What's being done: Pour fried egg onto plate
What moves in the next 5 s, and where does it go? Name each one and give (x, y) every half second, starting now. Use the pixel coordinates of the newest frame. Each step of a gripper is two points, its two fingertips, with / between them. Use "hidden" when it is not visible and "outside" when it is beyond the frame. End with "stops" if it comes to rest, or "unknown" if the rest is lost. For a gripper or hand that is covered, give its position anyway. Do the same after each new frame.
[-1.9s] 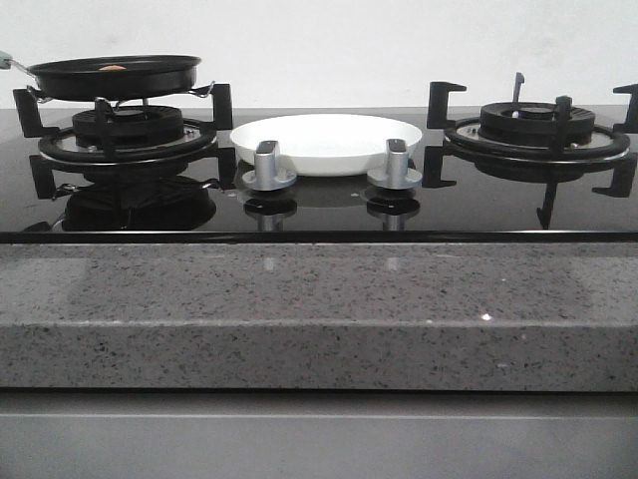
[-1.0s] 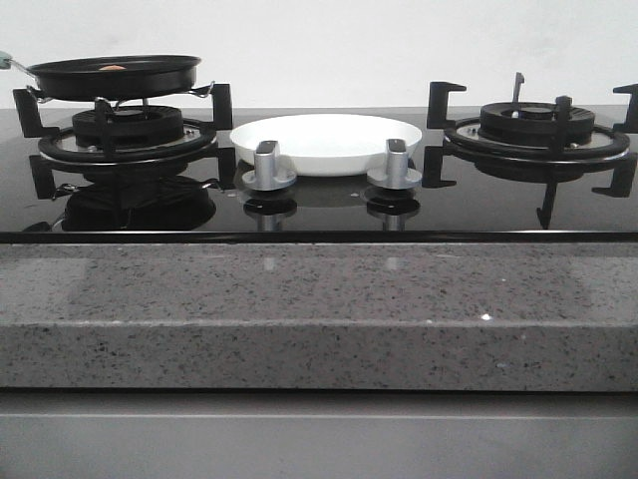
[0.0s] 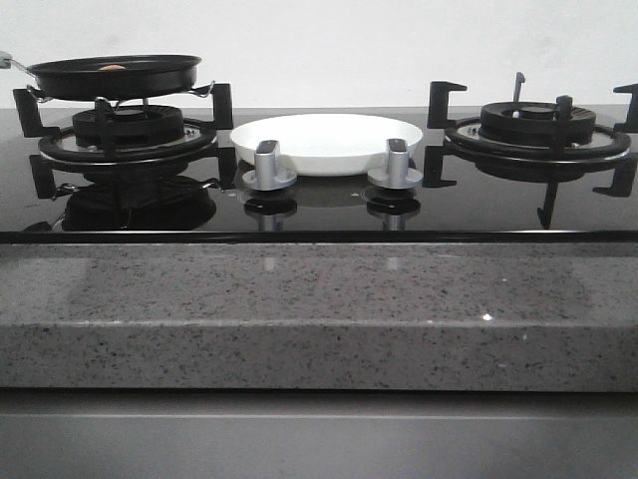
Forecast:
white plate: (326, 143) (326, 143) (326, 143) (326, 143) (326, 143) (326, 143) (326, 143) (327, 143) (327, 138) (325, 111) (312, 71)
robot's right gripper: outside outside outside outside (460, 14)/(511, 22) (412, 96)/(455, 97) (397, 117)/(436, 116) (404, 121)/(443, 120) (407, 137)/(431, 140) (408, 120)/(411, 121) (410, 10)/(413, 11)

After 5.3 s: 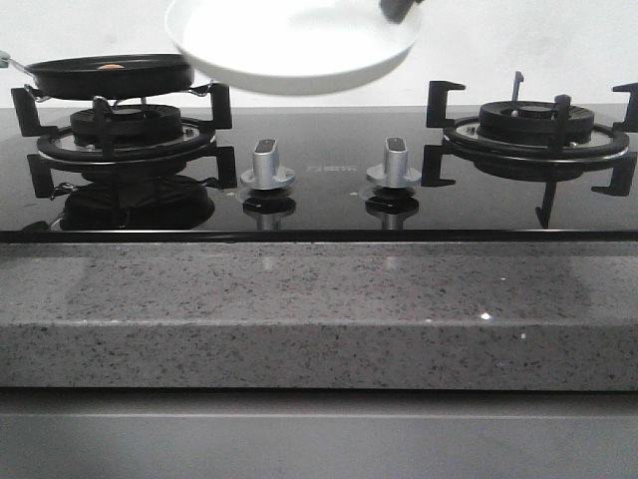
white plate: (293, 35) (328, 134) (335, 155) stops
black frying pan: (113, 77) (113, 77) (113, 77) (113, 77) (113, 77) (113, 77) (114, 76) (114, 67) (114, 29) (164, 4) (246, 1)
fried egg: (114, 73) (114, 73) (114, 73) (114, 73) (114, 73) (114, 73) (114, 73) (118, 63) (126, 32) (175, 11) (247, 14)
robot's right gripper: (395, 8)/(398, 9) (437, 108)/(440, 108) stops

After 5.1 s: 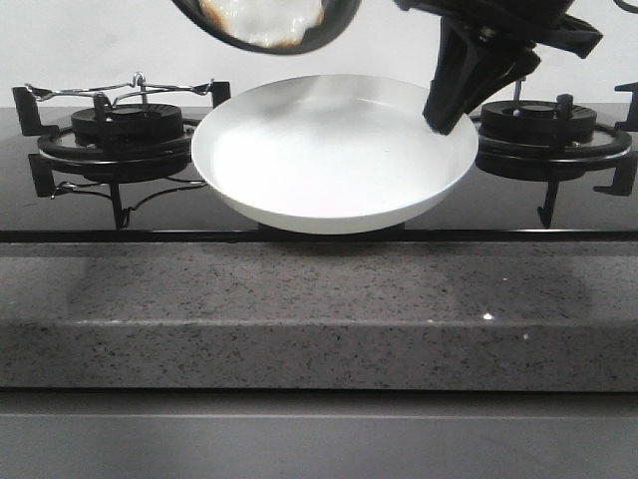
black frying pan: (263, 0) (249, 0) (235, 0) (221, 0) (172, 26) (123, 52) (118, 66) (118, 71) (117, 76) stops
fried egg: (262, 14) (285, 60) (307, 107) (329, 153) stops

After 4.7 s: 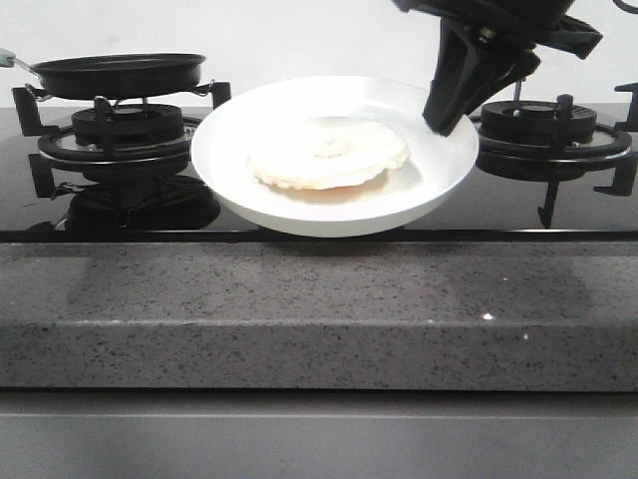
white plate: (335, 156) (335, 156) (333, 59) (326, 54) (325, 107) (324, 126) (324, 134) (323, 143) stops
fried egg: (328, 154) (328, 154) (321, 65) (310, 63) (307, 115) (308, 133) (309, 140) (310, 147) stops
robot's right gripper: (438, 112)/(441, 113) (438, 112)/(441, 113) (435, 54)/(438, 55) (423, 41)/(425, 43) (411, 116)/(413, 117) (402, 100)/(427, 112) outside outside outside outside outside

